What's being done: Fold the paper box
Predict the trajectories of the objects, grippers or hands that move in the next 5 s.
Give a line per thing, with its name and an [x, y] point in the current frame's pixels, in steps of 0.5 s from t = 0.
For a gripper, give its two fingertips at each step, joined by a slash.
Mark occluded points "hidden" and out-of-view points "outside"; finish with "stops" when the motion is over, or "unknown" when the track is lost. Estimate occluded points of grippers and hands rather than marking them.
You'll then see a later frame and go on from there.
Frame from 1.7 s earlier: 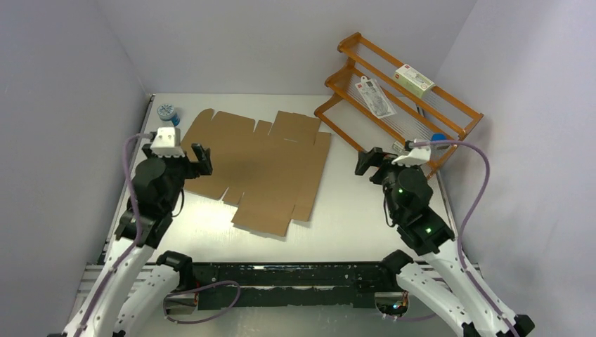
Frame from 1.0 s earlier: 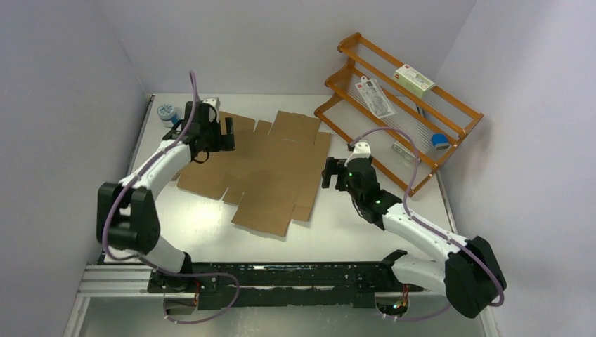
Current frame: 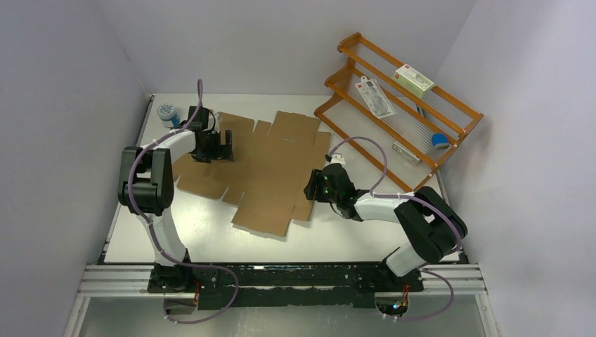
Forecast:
brown cardboard box: [258, 168] [250, 174] [248, 168] [246, 161] [244, 155] [244, 155] [243, 154] [248, 151] [253, 160] [253, 166] [257, 182]
robot's left gripper: [212, 162]/[233, 160] [213, 184]/[234, 180] [233, 202]/[253, 200] [219, 154]/[241, 152] [204, 155]/[227, 151] [205, 165]/[227, 162] [209, 174]/[231, 171] [213, 180]/[234, 177] [199, 150]/[221, 145] [203, 163]/[224, 158] [207, 186]/[228, 181]
robot's right gripper: [306, 189]/[318, 190] [311, 172]/[312, 172] [309, 138]/[311, 138] [309, 144]/[322, 143] [313, 184]/[324, 187] [295, 199]/[305, 205] [294, 191]/[295, 192] [318, 166]/[318, 166] [322, 161]/[322, 161] [323, 158]/[323, 158] [325, 157]/[329, 157]

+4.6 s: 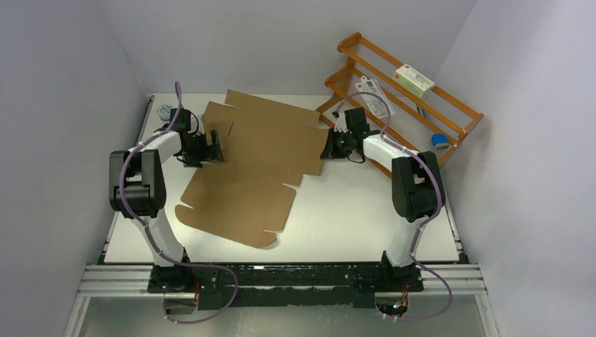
brown cardboard box: [253, 167] [258, 185] [257, 187] [258, 188] [259, 188] [271, 190] [274, 191] [278, 192] stops
robot's left gripper: [203, 166]/[224, 161] [209, 193]/[231, 188] [210, 175]/[232, 170] [189, 152]/[210, 143] [189, 162]/[209, 153] [200, 165]/[219, 157] [220, 178]/[239, 173] [229, 181]/[247, 176] [239, 177]/[256, 173] [245, 177]/[262, 174] [236, 141]/[255, 138]
robot's right gripper: [322, 157]/[323, 157] [326, 155]/[332, 155] [326, 150]/[338, 150] [291, 160]/[305, 155] [281, 176]/[298, 170] [298, 186]/[317, 178] [295, 172]/[316, 165] [289, 180]/[309, 174] [285, 180]/[304, 173] [285, 181]/[305, 175] [290, 171]/[310, 164]

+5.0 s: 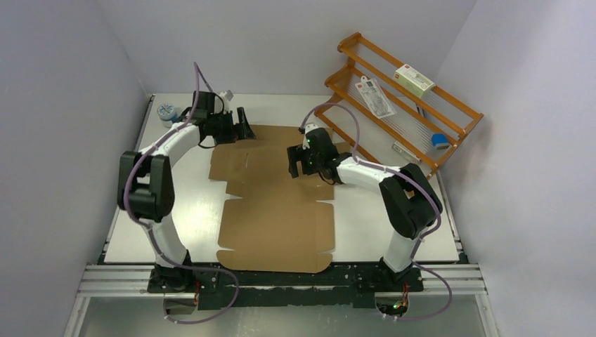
robot's left gripper: [236, 140]/[254, 137] [233, 125]/[251, 122] [243, 131]/[257, 128] [251, 127]/[261, 126] [251, 127]/[254, 128] [254, 136]/[254, 136] [255, 133]/[255, 133] [255, 132]/[255, 132] [253, 130]/[257, 132] [226, 112]/[243, 120] [219, 124]/[233, 127]
robot's right gripper: [290, 169]/[311, 163] [289, 166]/[310, 160] [288, 167]/[308, 162] [286, 167]/[305, 161] [285, 155]/[306, 148] [293, 132]/[313, 121] [297, 134]/[313, 121] [299, 144]/[308, 134] [304, 141]/[304, 141] [305, 139]/[305, 139] [307, 130]/[307, 130]

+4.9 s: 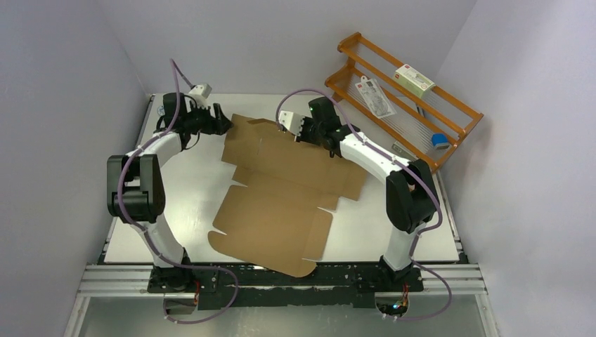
brown cardboard box: [282, 192] [285, 191] [286, 190] [292, 189] [299, 190] [312, 190] [321, 188] [309, 189] [304, 189] [302, 186] [304, 195]
robot's left gripper: [219, 121]/[233, 124] [222, 130]/[232, 131] [235, 136]/[235, 136] [235, 137]/[235, 137] [240, 144]/[240, 144] [247, 156]/[247, 156] [251, 167]/[252, 168] [235, 152]/[249, 160] [243, 137]/[245, 138] [251, 142]/[252, 142] [253, 147]/[256, 147]
robot's right gripper: [307, 131]/[307, 131] [305, 128]/[305, 128] [302, 128]/[302, 128] [305, 127]/[305, 127] [309, 125]/[309, 125] [307, 125]/[308, 124] [303, 124]/[303, 124] [299, 128]/[299, 128] [298, 126]/[298, 126] [298, 123]/[298, 122] [303, 133]/[303, 133]

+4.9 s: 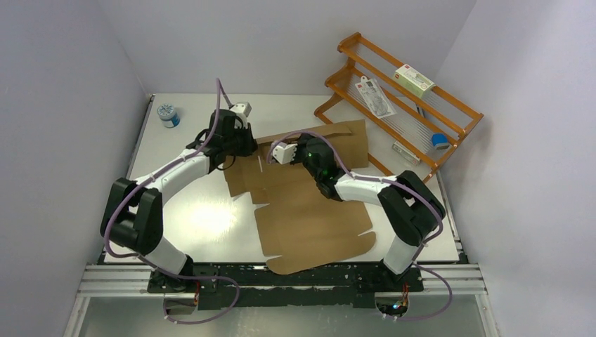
robot's left gripper: [255, 146]/[257, 147] [225, 136]/[238, 138] [226, 150]/[237, 152] [243, 159]/[244, 160] [252, 163]/[253, 163] [262, 151]/[262, 151] [259, 146]/[260, 147] [261, 147]/[262, 147] [258, 146]/[264, 148] [245, 137]/[253, 140] [218, 115]/[227, 118]
robot's right gripper: [303, 132]/[303, 132] [305, 137]/[305, 137] [304, 138]/[305, 138] [306, 136]/[306, 135] [303, 134]/[303, 134] [307, 138]/[307, 138] [305, 141]/[305, 140] [309, 150]/[310, 147] [317, 149]/[317, 148] stops

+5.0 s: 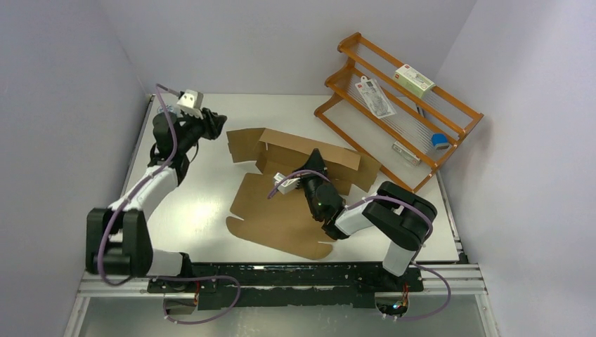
brown cardboard box: [294, 190] [294, 190] [294, 190] [294, 190] [292, 190] [289, 190] [285, 190] [280, 188] [278, 187] stops
robot's left gripper: [218, 115]/[226, 117] [228, 126]/[233, 127] [241, 135]/[245, 138] [248, 149]/[251, 152] [249, 159]/[254, 163] [256, 156]/[262, 163] [254, 152]/[263, 158] [253, 144]/[263, 150] [256, 144]/[259, 145] [252, 145]/[257, 146] [242, 150]/[251, 149]
robot's right gripper: [314, 149]/[314, 149] [313, 148]/[313, 148] [313, 148]/[313, 148] [309, 146]/[309, 146] [308, 147]/[308, 146] [306, 148]/[306, 147] [302, 151]/[302, 151] [297, 150]/[297, 150] [293, 150]/[293, 150] stops

